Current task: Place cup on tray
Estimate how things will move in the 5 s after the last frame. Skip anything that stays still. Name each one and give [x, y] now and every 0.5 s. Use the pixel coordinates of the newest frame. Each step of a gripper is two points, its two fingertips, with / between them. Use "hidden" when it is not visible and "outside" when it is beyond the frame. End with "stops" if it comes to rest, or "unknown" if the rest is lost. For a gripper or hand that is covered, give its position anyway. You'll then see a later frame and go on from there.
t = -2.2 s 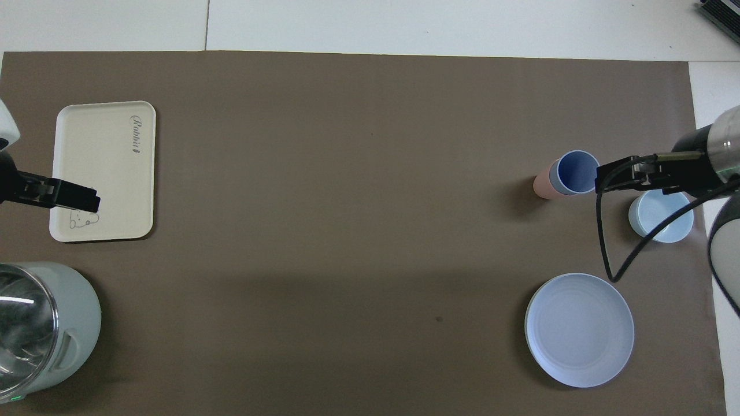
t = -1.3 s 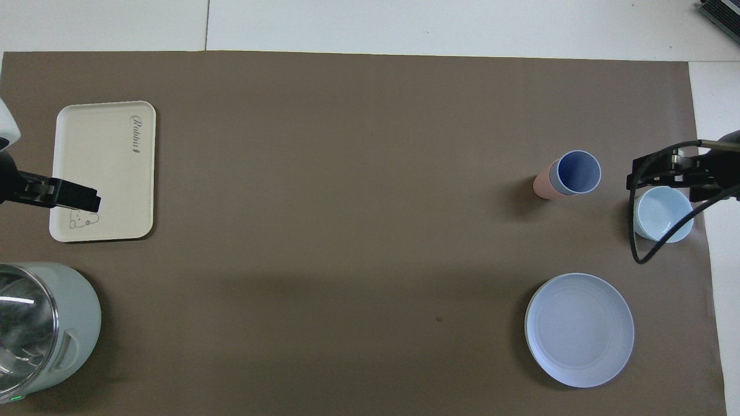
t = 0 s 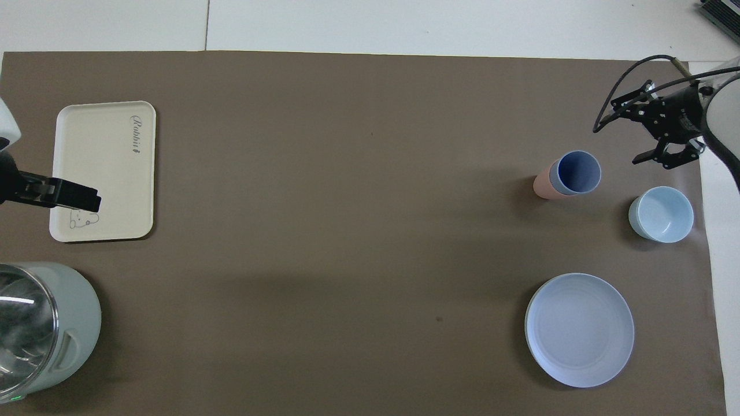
blue cup: [569, 174] [569, 174] [569, 175] [567, 176] [564, 178] [528, 181] [489, 184] [448, 188] [407, 188] [386, 186] [388, 184]
pink cup: [561, 179] [561, 179] [561, 179] [558, 180] [556, 181] [523, 184] [487, 187] [448, 190] [411, 191] [392, 189] [394, 188]
robot's left gripper: [96, 203]/[32, 195] [95, 203]/[31, 195] [95, 203]/[32, 195] [95, 203]/[32, 195] [95, 203]/[32, 195] [95, 203]/[32, 195] [95, 203]/[31, 195] [120, 183]/[59, 188] [290, 170]/[237, 191] [353, 171]/[314, 192] [381, 172]/[346, 191]
robot's right gripper: [623, 158]/[597, 122] [595, 171]/[575, 135] [574, 188]/[557, 151] [564, 196]/[548, 159] [553, 204]/[539, 166] [534, 205]/[525, 173] [494, 207]/[482, 172] [435, 216]/[424, 177] [398, 218]/[391, 178] stops

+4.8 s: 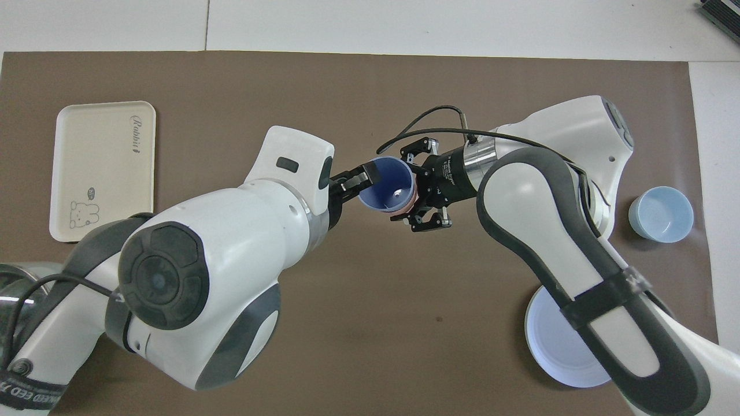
blue cup: [387, 185] [389, 182] [381, 172] [301, 152] [136, 145] [76, 166] [79, 162] [90, 161] stops
pink cup: [393, 188] [395, 188] [399, 185] [429, 175] [501, 162] [537, 164] [562, 159] [570, 154] [578, 161] [578, 155] [576, 155]
robot's left gripper: [370, 171]/[333, 191] [380, 176]/[358, 188] [365, 176]/[361, 178] [242, 143]/[239, 145] [86, 156]/[83, 157] [32, 170]/[29, 171] [63, 156]/[61, 157] [75, 156]/[63, 160] [75, 143]/[31, 147] [115, 170]/[62, 168] [153, 205]/[96, 199]
robot's right gripper: [392, 216]/[387, 177] [393, 216]/[387, 176] [396, 213]/[391, 173] [427, 196]/[425, 156] [496, 189]/[495, 153] [535, 185]/[536, 152] [550, 176]/[556, 144] [554, 174]/[561, 141] [577, 185]/[577, 144] [614, 176]/[606, 135] [617, 164]/[596, 133]

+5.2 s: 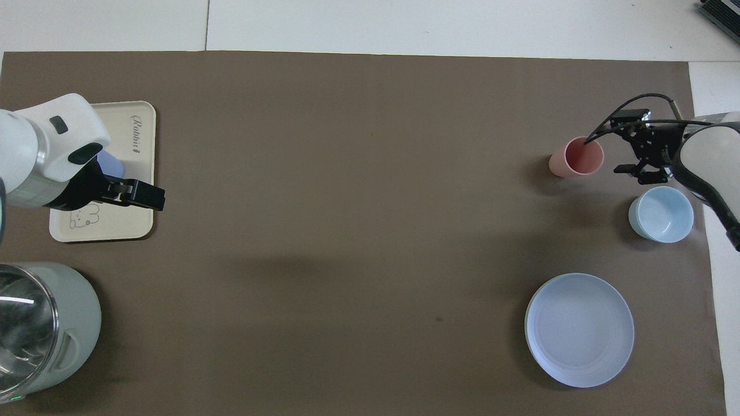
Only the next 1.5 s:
robot's left gripper: [128, 204]/[67, 197] [110, 197]/[47, 192] [101, 196]/[38, 192] [101, 196]/[38, 192]
robot's right gripper: [620, 158]/[594, 132] [624, 169]/[579, 159] [662, 197]/[605, 191] [684, 199]/[622, 192]

